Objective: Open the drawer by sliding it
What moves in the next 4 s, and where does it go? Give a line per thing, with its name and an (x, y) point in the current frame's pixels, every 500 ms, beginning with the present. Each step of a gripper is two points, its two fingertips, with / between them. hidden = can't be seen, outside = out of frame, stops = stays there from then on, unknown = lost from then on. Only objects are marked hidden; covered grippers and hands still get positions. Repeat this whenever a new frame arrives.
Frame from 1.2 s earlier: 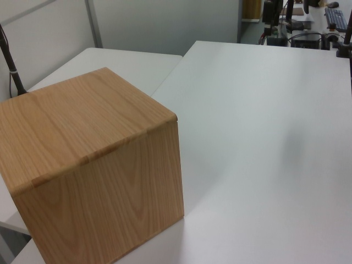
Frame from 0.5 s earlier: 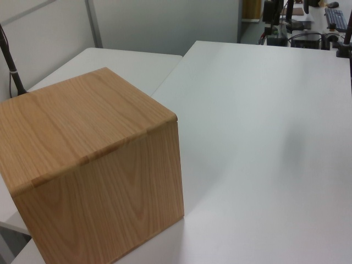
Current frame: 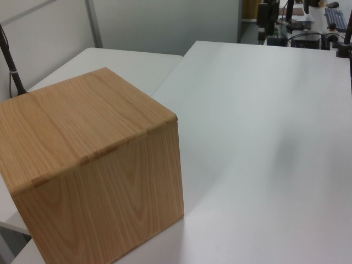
wooden drawer: hidden hidden hidden hidden hidden hidden (158, 112) (182, 101) (190, 98)
gripper: (269, 36)/(261, 41) (237, 47)/(221, 40) (204, 68)/(183, 57) (172, 104)/(151, 94) (152, 112)/(137, 104) (151, 111)/(138, 104) (182, 94)/(171, 89) (222, 75)/(213, 71) (234, 72)/(221, 70)

